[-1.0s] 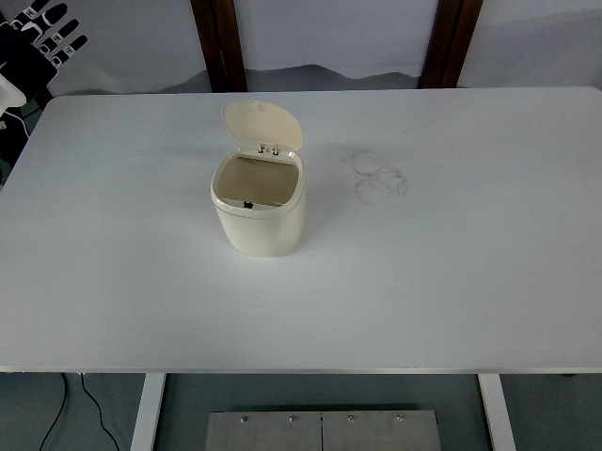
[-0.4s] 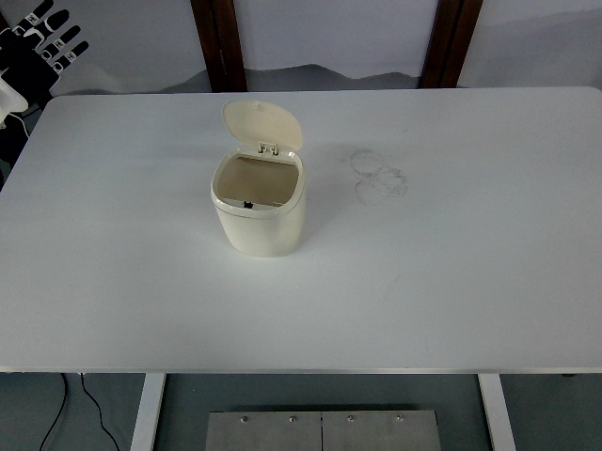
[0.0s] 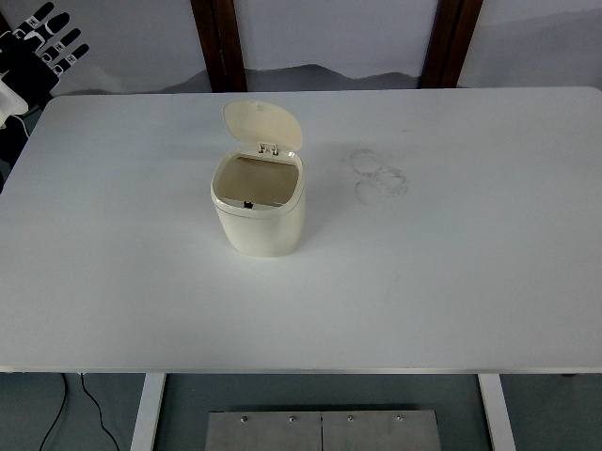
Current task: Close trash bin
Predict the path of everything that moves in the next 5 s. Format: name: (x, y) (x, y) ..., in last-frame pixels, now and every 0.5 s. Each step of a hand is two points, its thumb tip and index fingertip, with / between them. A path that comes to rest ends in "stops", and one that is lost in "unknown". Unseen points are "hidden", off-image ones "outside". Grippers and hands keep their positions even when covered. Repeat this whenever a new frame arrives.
cream trash bin with hinged lid: (260, 183) (260, 183) (260, 183) (260, 183) (260, 183) (260, 183) (260, 183) (259, 189) (259, 200) stops
black and white robot hand: (68, 16)/(52, 5) (68, 16)/(52, 5) (74, 13)/(59, 0) (113, 1)/(101, 0) (221, 17)/(215, 1) (257, 63)/(254, 16) (282, 103)/(287, 51) (288, 133)/(297, 82) (287, 170)/(300, 117) (279, 189)/(292, 138) (275, 198)/(288, 148)

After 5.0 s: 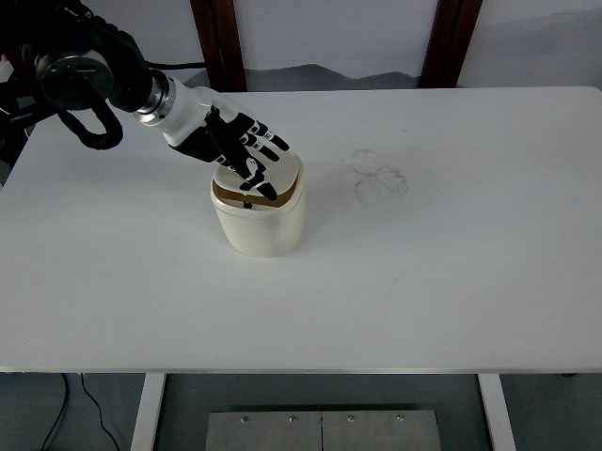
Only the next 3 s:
black and white robot hand: (275, 198)/(288, 148) (269, 210)/(279, 163) (269, 194)/(280, 145) (278, 115)/(286, 72) (291, 31)/(293, 0) outside outside

